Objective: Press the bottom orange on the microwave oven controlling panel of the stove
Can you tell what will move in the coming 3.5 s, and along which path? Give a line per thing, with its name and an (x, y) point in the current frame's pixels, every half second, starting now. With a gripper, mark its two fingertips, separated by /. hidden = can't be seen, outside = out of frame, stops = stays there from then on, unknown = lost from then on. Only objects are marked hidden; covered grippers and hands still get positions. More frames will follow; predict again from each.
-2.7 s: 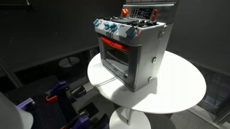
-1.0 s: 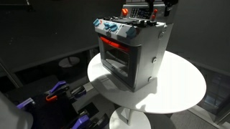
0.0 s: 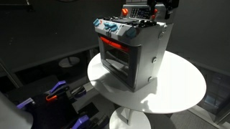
black robot gripper: (152, 15)/(167, 19) (153, 17)/(167, 20) (152, 18)/(166, 21) (150, 17)/(165, 20) (148, 13)/(165, 15) (142, 9)/(162, 9) outside outside

